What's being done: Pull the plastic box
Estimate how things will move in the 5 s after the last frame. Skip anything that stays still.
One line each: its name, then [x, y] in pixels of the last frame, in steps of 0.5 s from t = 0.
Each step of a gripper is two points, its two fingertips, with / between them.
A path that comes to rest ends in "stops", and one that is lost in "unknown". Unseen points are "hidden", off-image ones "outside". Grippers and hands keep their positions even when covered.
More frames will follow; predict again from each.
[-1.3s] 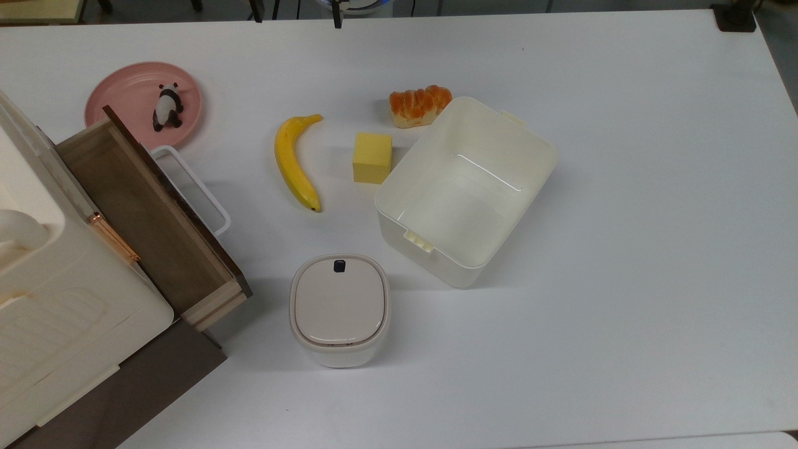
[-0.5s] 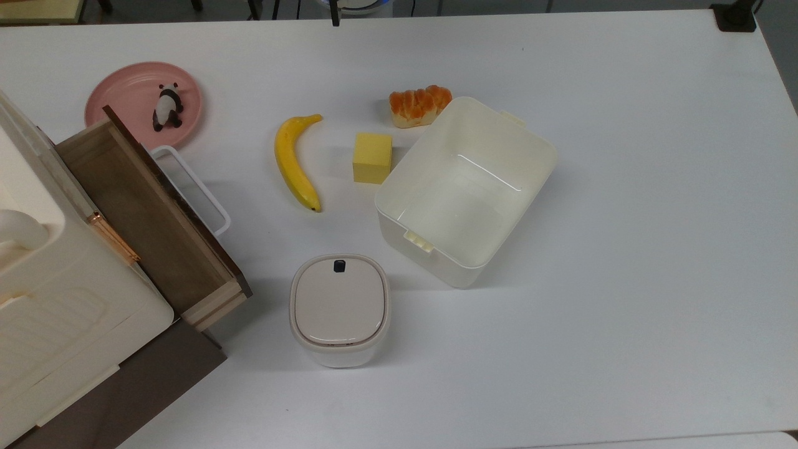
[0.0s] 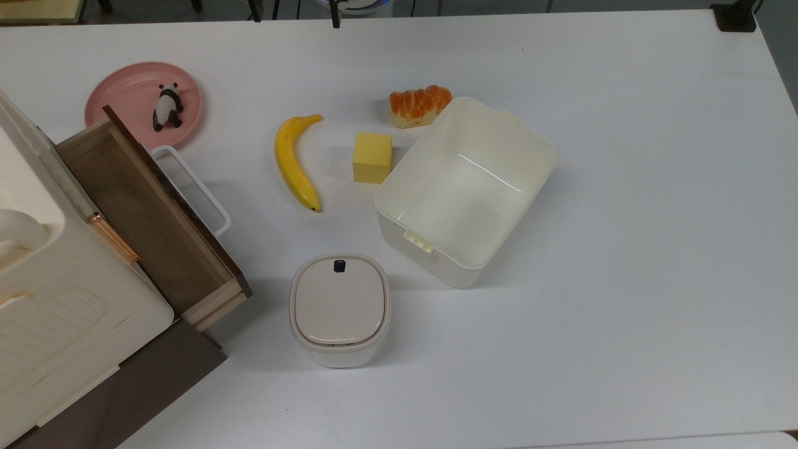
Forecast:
gripper: [263, 19]/[334, 24] [263, 21]/[334, 26] [265, 28]/[336, 32] [302, 58]/[371, 46] [349, 73]/[396, 36] [390, 122]/[430, 84] [418, 157]/[451, 116] [432, 170]/[461, 128] [433, 180]/[461, 137] [420, 190]/[447, 149] [417, 194]/[444, 153]

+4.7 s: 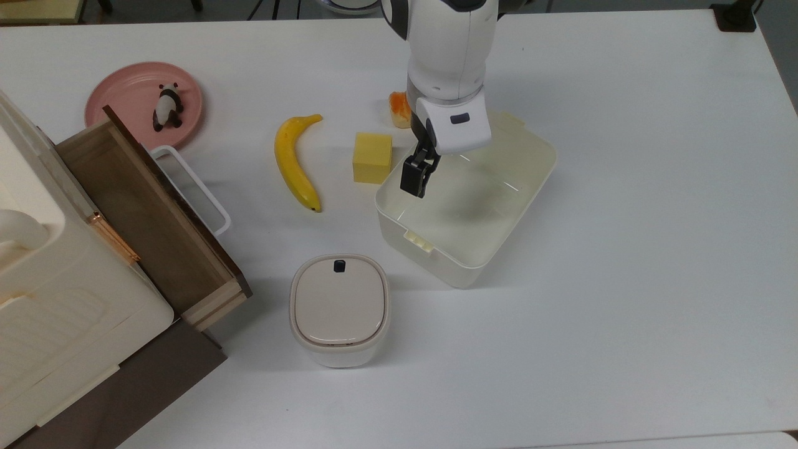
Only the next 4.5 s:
translucent white plastic box: [465, 191] [465, 191] [455, 185] [441, 179] [427, 173] stops
gripper: [419, 194]/[446, 153] [414, 193]/[441, 152] [396, 184]/[424, 144] [376, 172]/[404, 134] [365, 167]/[394, 129] [360, 153]/[403, 125] [342, 94]/[402, 79] [300, 49]/[368, 49] [298, 35]/[364, 45] [268, 20]/[335, 31]

